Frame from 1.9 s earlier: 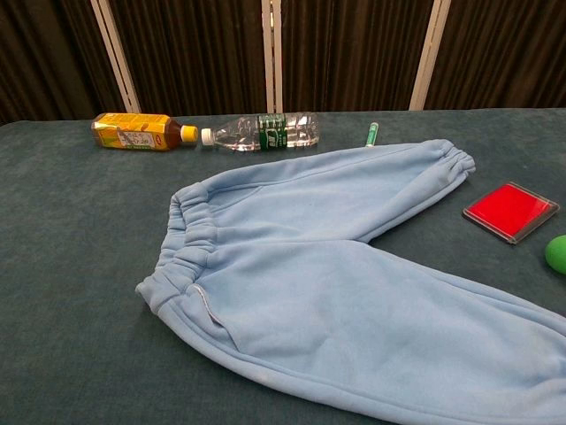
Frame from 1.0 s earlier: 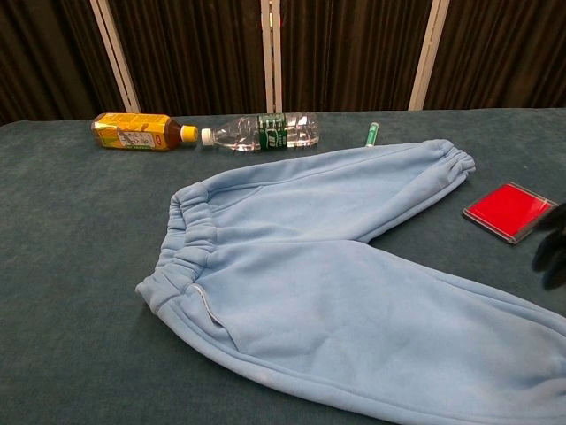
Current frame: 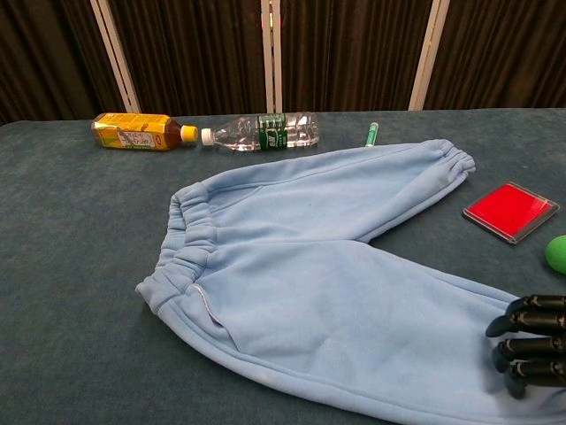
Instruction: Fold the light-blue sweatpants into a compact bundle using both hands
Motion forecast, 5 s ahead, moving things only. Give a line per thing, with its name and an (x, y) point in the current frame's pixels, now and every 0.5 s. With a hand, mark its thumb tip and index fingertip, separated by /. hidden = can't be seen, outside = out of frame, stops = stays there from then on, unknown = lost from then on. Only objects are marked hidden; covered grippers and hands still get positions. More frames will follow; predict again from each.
light-blue sweatpants: (347, 280) (347, 279) (346, 278) (346, 276) (345, 273) (343, 270) (316, 281) (291, 318) (284, 330) (281, 298) (256, 274)
left robot hand: outside outside outside (75, 301)/(141, 236) (145, 310)/(200, 264) (154, 305)/(187, 285) (85, 329)/(115, 310) (17, 401)/(54, 378) (1, 415)/(35, 392) (44, 325)/(69, 294) (58, 282)/(80, 251)
right robot hand: (564, 412)/(518, 396) (555, 380)/(527, 371) (546, 350)/(529, 347) (547, 335)/(528, 333) (552, 329)/(533, 327) (558, 323)/(538, 320) (564, 319)/(558, 314) outside (564, 341)/(564, 330) (512, 228)/(484, 230) (408, 169)/(387, 170)

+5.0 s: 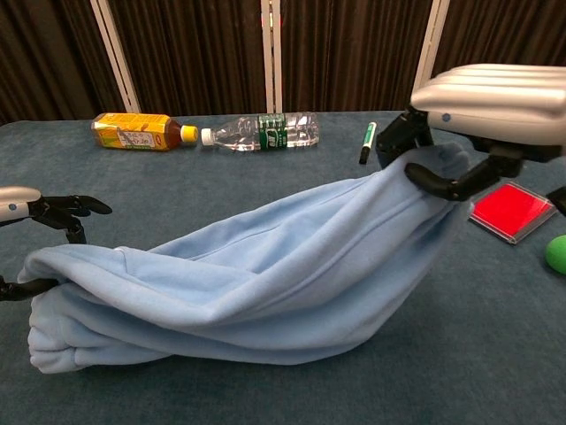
light-blue sweatpants: (256, 274) (244, 268) (234, 263) (228, 258) (225, 254) (224, 257) (224, 259) stops
left robot hand: (58, 282)/(80, 251) (58, 274)/(94, 228) (33, 224)/(73, 174) (3, 179)/(37, 126) (0, 175)/(25, 120) (0, 170)/(19, 114) (0, 182)/(41, 103) (20, 238)/(104, 141) (31, 301)/(140, 207) (22, 345)/(137, 255) (15, 365)/(128, 274)
right robot hand: (408, 169)/(387, 170) (380, 158)/(363, 158) (366, 155)/(351, 153) (359, 158)/(346, 154) (353, 160)/(342, 155) (356, 166)/(329, 117) (415, 145)/(373, 55) outside outside outside outside

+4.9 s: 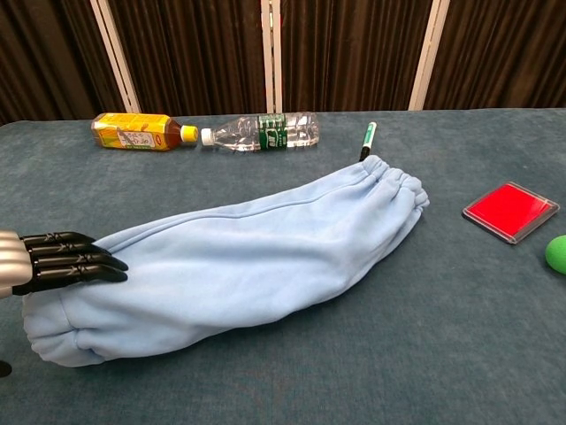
light-blue sweatpants: (223, 262) (226, 260) (226, 259) (234, 260) (239, 261) (241, 260) (243, 257) (246, 254) (245, 252) (232, 254) (176, 279)
left robot hand: (10, 369)/(126, 277) (36, 350)/(136, 261) (29, 351)/(133, 263) (60, 346)/(157, 264) (74, 351)/(171, 268) (80, 347)/(177, 266) (85, 337)/(181, 257) (93, 330)/(179, 263) (98, 324)/(168, 267) (82, 321)/(147, 267) (34, 328)/(112, 276)

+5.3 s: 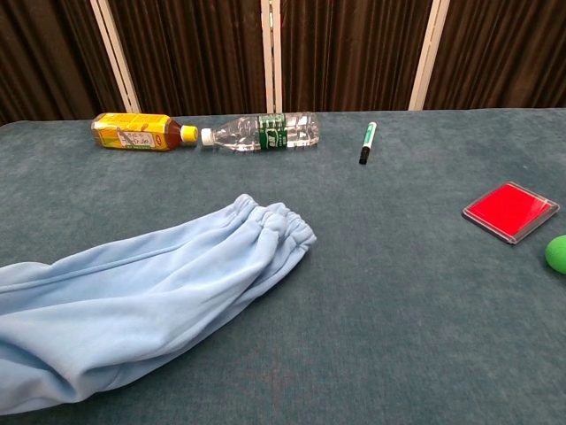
light-blue sweatpants: (138, 301) (142, 298) (177, 274) (195, 269) (201, 257) (201, 257) (201, 257) (205, 261) (208, 265) (205, 262) (204, 260)
left robot hand: outside (0, 323)/(37, 264) (105, 246)/(168, 200) (172, 240)/(230, 186) (211, 199)/(285, 103) (197, 153)/(260, 66) (155, 172)/(210, 146) (199, 207)/(245, 187) (229, 228)/(272, 207) (170, 182)/(218, 101) outside

